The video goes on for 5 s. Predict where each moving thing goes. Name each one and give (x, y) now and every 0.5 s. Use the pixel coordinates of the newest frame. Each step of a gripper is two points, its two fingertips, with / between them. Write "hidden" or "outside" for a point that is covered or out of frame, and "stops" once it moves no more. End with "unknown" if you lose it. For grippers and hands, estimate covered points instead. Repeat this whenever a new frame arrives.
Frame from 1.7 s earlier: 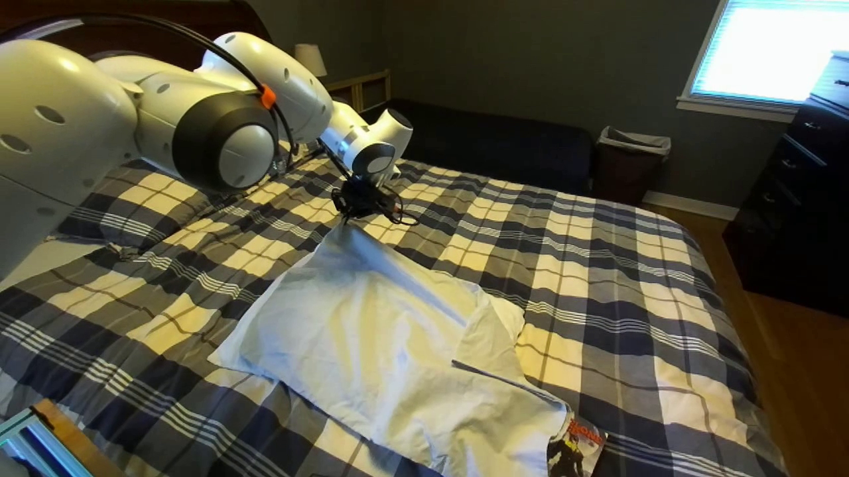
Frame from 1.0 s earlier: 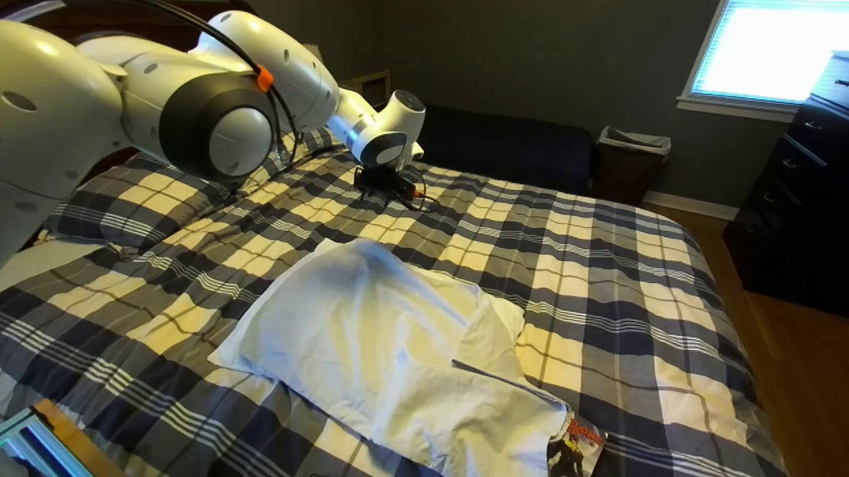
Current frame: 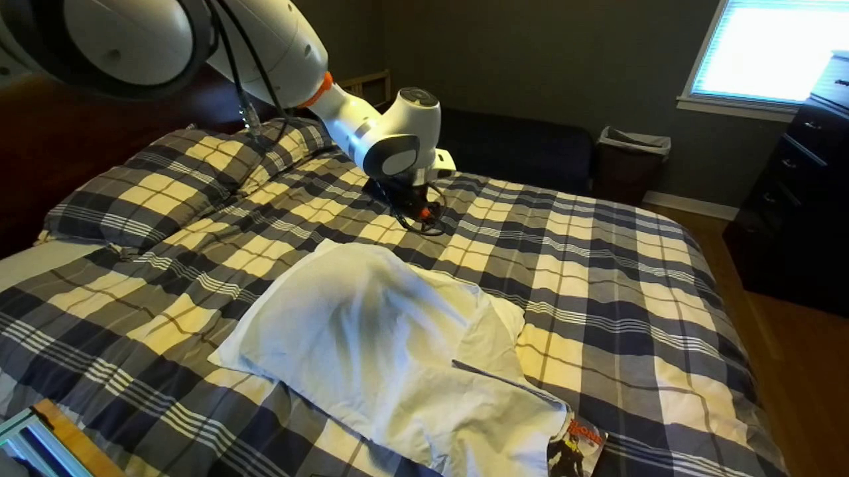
gripper: (423, 230)/(394, 215) (448, 269)/(419, 249) (448, 279)/(419, 258) (472, 320)/(437, 299) (480, 338)/(444, 321) (481, 346)/(446, 334) (487, 351)/(452, 341) (487, 356)/(454, 347) (484, 356)/(472, 353) (501, 340)/(500, 340) (505, 339)/(504, 339)

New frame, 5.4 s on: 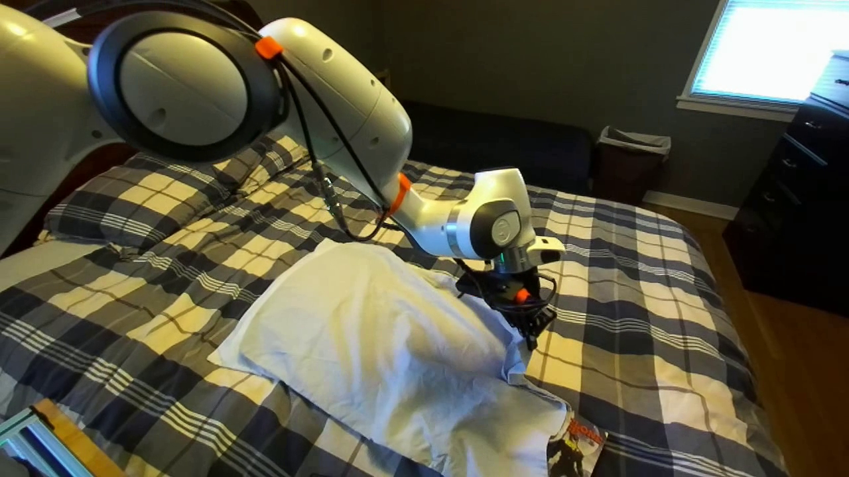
gripper: (533, 348)/(532, 348) (548, 345)/(547, 345) (559, 333)/(558, 333) (569, 329)/(568, 329) (573, 328)/(572, 327) (583, 325)/(582, 325) (590, 325)/(582, 321) (614, 322)/(587, 305) (604, 330)/(572, 304) (588, 366)/(553, 333) (573, 422)/(530, 380)

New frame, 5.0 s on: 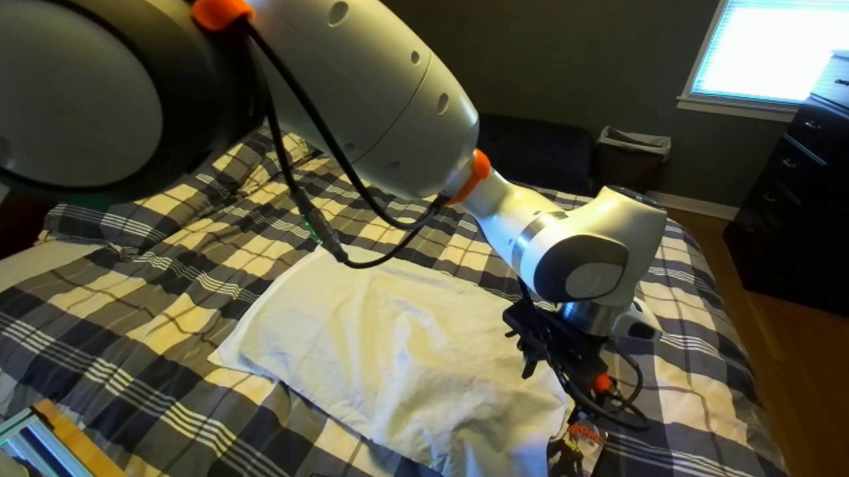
gripper: (573, 422)/(530, 380) (547, 475)/(499, 432) outside/(502, 442) outside/(532, 466) outside/(520, 463) (558, 476)/(518, 465) (559, 471)/(516, 461) (544, 470)/(531, 467) outside outside outside/(553, 468)

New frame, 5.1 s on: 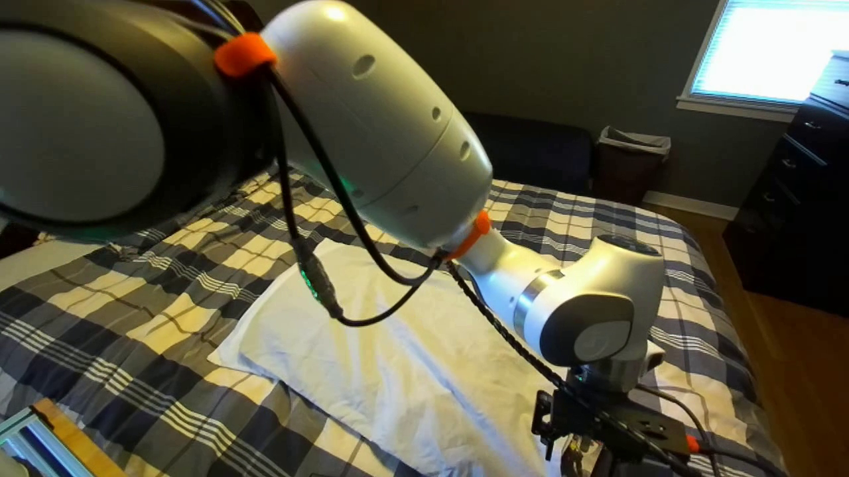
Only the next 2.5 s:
gripper: outside/(553, 462) (589, 405)/(527, 388) (528, 338)/(473, 319) (502, 295)/(449, 275) (498, 254)/(445, 233) (497, 227)/(442, 206)

